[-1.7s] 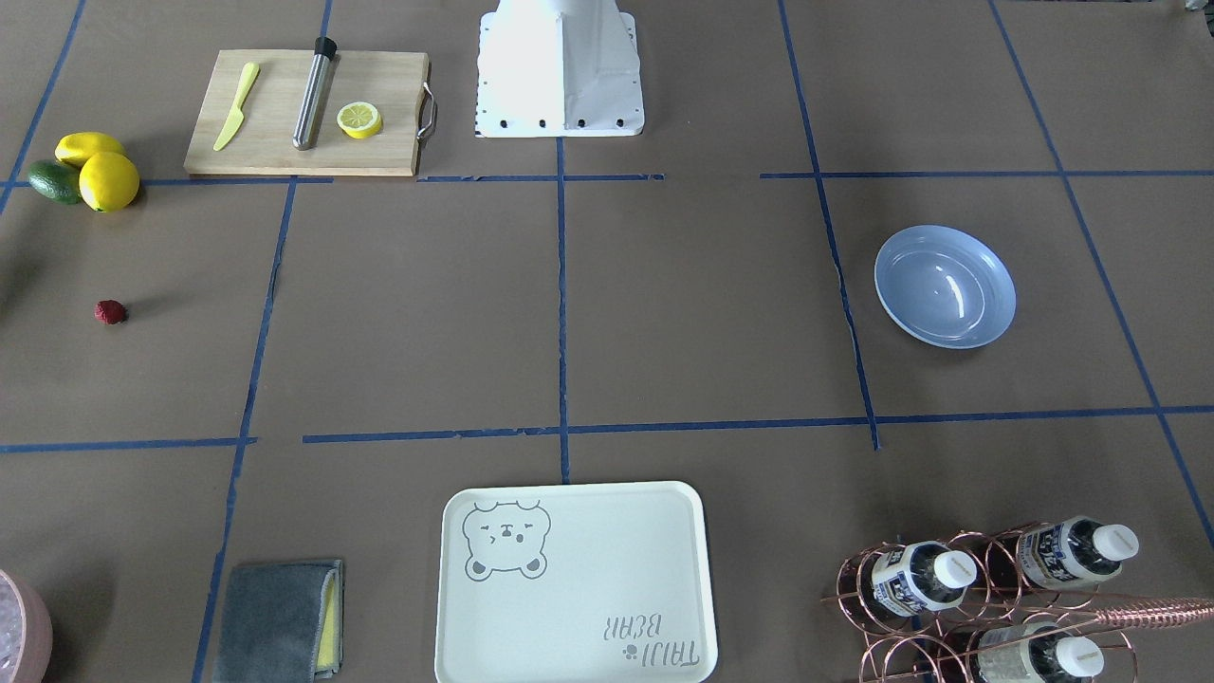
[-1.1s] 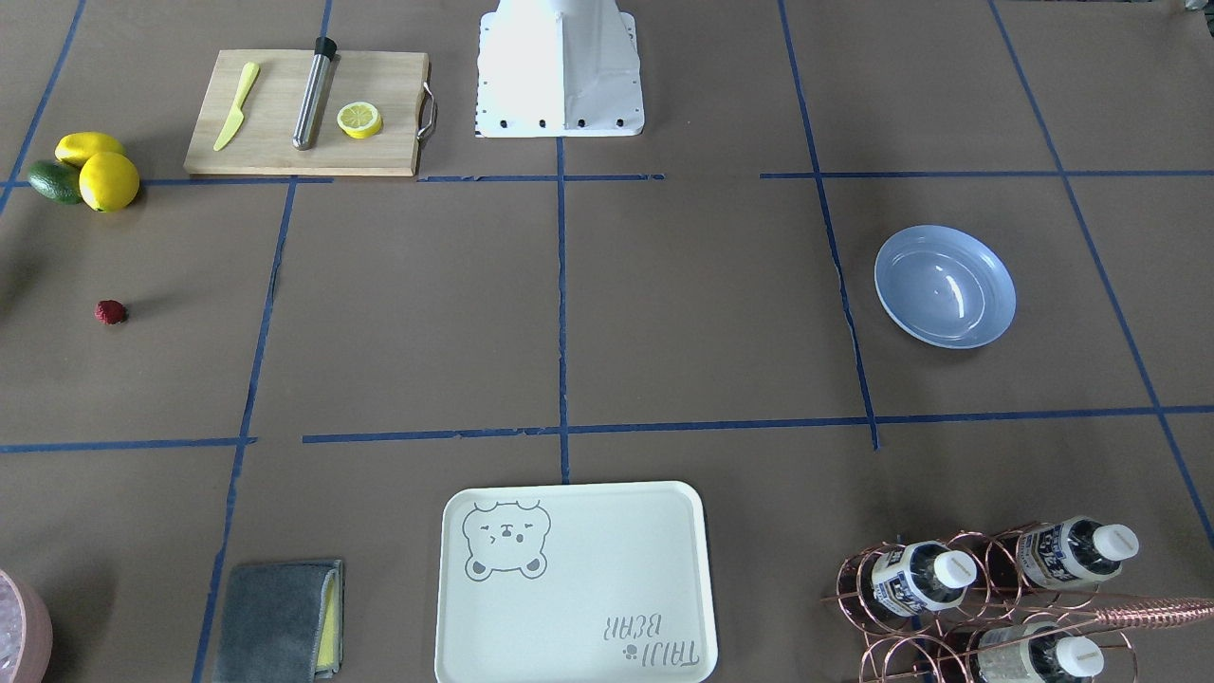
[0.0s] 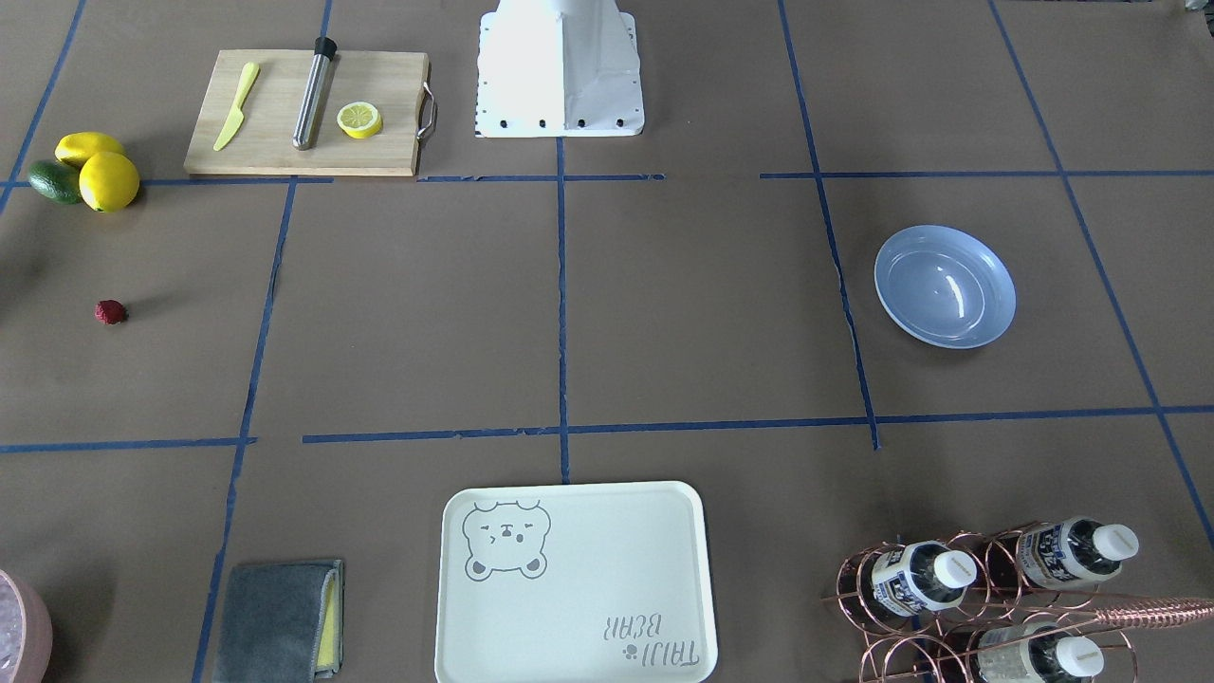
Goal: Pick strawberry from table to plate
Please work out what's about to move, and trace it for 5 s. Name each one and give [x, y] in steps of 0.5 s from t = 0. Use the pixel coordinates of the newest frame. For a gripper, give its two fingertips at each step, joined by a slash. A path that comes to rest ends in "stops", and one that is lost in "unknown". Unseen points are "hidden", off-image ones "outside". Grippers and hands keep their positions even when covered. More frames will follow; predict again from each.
blue plate: [945, 286] [945, 286] [944, 286] [928, 280] [912, 274] [877, 275] [749, 304] [604, 309] [574, 304] [560, 302] [560, 302]
robot's left gripper: outside/[1197, 259] [1154, 312]/[1085, 283] [1034, 309]/[999, 299] [1013, 299]/[983, 290] [995, 294]/[993, 293] [954, 285]/[952, 284] [813, 314]/[811, 314] [657, 308]/[654, 308] [639, 304]/[636, 303] [651, 301]/[624, 295] [773, 297]/[707, 278]

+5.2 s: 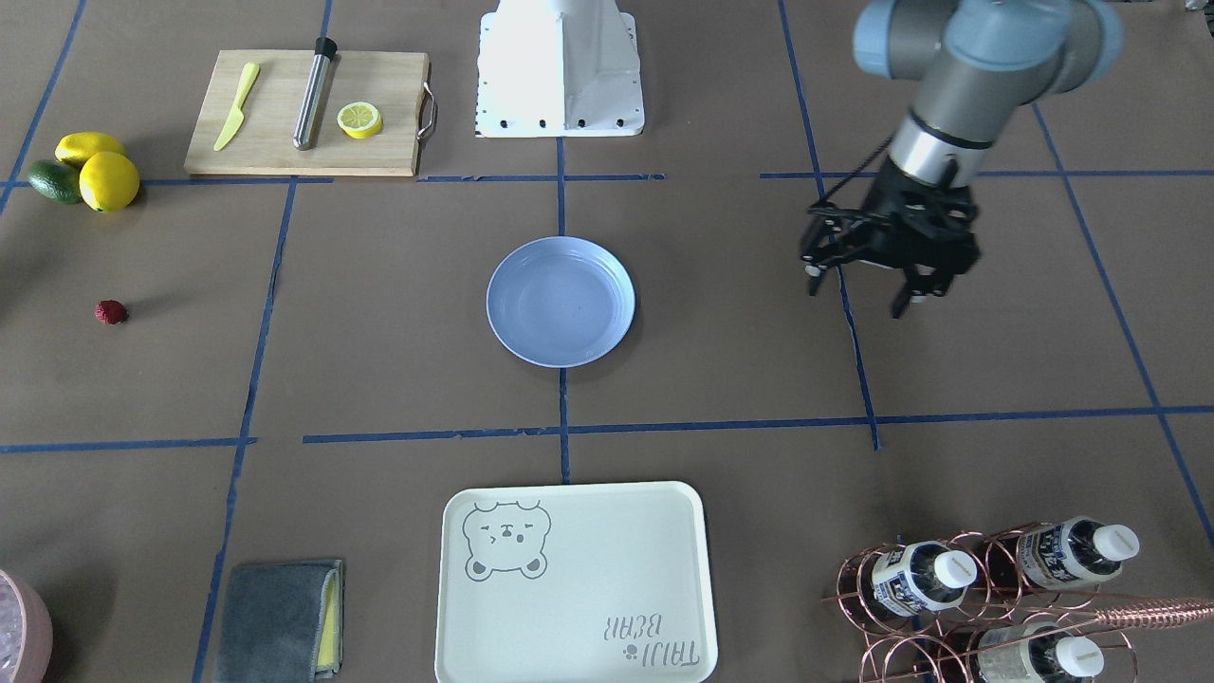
red strawberry: [110, 311] [110, 311] [110, 311] [110, 311] [110, 311] [110, 311] [110, 311] [114, 310] [164, 307] [302, 301] [440, 295]
robot's left gripper: [908, 315]/[834, 294] [1196, 324]/[1114, 303] outside outside stops
robot's right gripper: outside [88, 273]/outside [118, 267]/[34, 287] [100, 272]/[21, 288] [129, 290]/[55, 305] [139, 296]/[71, 310] [131, 308]/[69, 319] [116, 316]/[89, 320] [168, 309]/[144, 314] [356, 309]/[332, 311] [504, 295]/[481, 296]

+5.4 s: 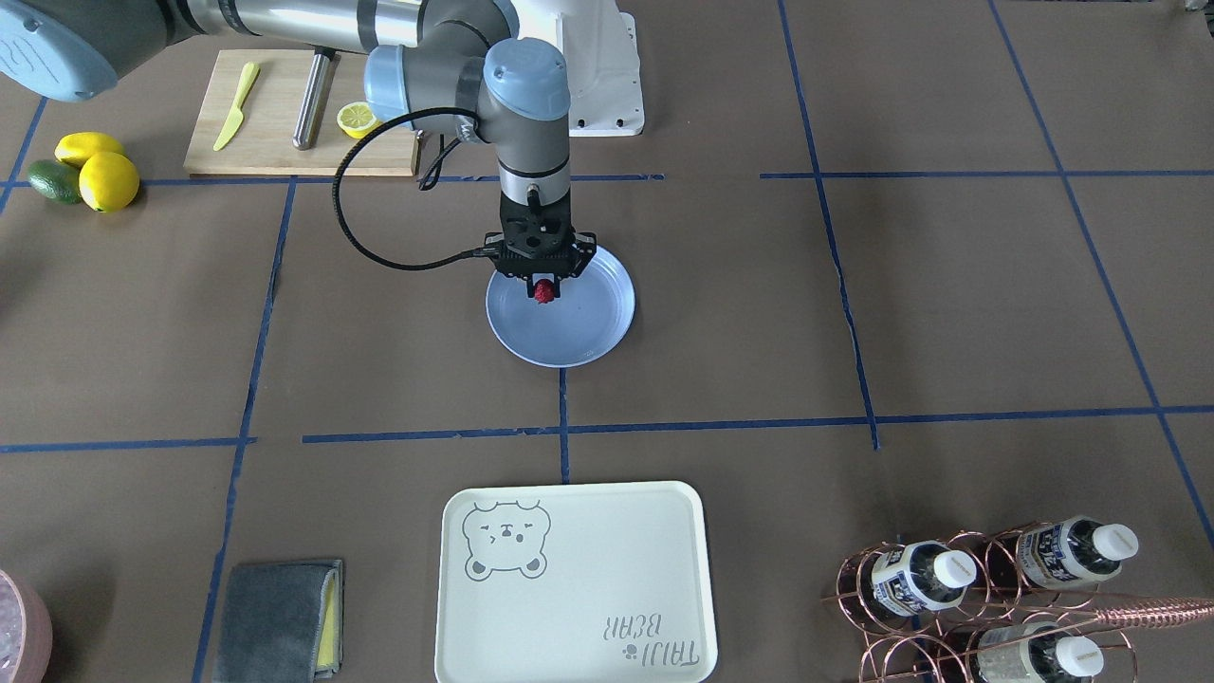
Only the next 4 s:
robot's right gripper: [561, 295]/[540, 295] [568, 299]/[547, 298] [569, 308]/[547, 307] [590, 302]/[530, 304] [414, 376]/[332, 387] [4, 443]/outside outside outside outside

